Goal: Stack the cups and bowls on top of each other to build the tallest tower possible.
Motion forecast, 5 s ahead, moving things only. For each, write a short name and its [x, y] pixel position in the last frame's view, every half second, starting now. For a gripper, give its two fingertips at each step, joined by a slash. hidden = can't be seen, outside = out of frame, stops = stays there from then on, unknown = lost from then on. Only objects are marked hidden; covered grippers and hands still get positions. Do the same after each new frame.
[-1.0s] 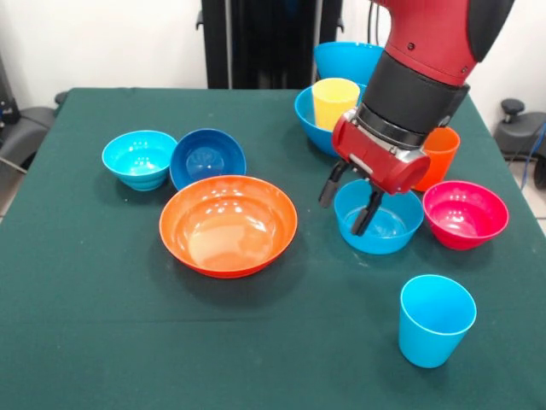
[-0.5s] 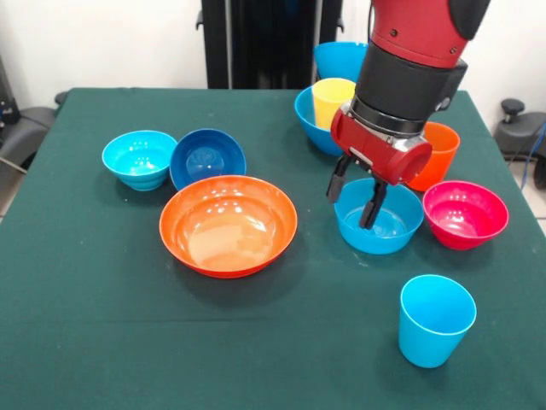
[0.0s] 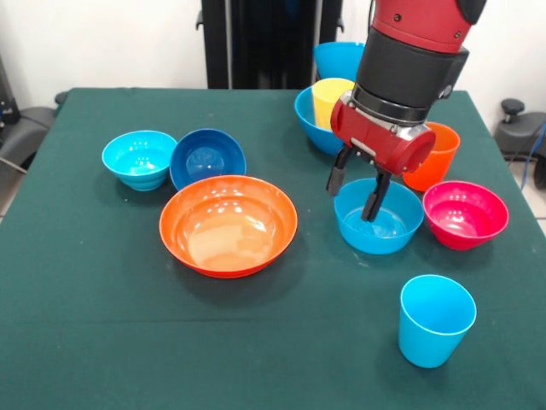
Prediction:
gripper: [362, 219]/[337, 199] [357, 206]/[331, 187] [350, 193]/[324, 175] [352, 186]/[326, 169] [338, 184]/[313, 166] [344, 182]/[318, 165] [340, 181]/[315, 164] [341, 181]/[315, 164] [377, 183]/[350, 167] [409, 193]/[381, 178] [404, 199]/[377, 184]

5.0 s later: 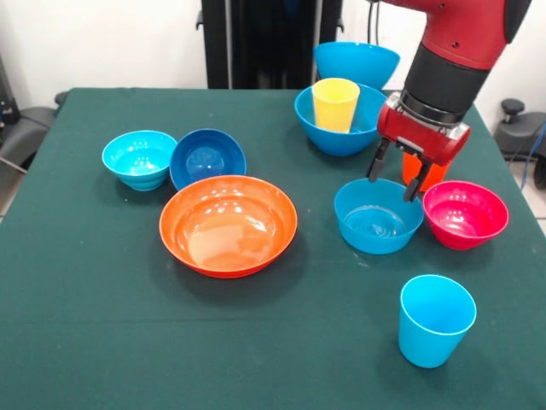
light blue flat-bottomed bowl: [379, 216] [379, 216] [379, 216] [379, 216] [379, 216] [379, 216] [379, 216] [379, 216] [380, 218] [386, 222] [403, 234]
pink bowl: [465, 215] [465, 215] [465, 215] [465, 215] [465, 215] [465, 215] [465, 215] [465, 215] [467, 215] [471, 216] [485, 219]
gripper: [404, 199]/[377, 184] [392, 201]/[366, 185] [355, 194]/[330, 177] [334, 197]/[309, 181] [352, 197]/[326, 181] [355, 197]/[329, 181] [357, 206]/[331, 190] [358, 218]/[334, 202] [363, 224]/[338, 209] [368, 229]/[343, 214] [387, 242]/[361, 227]

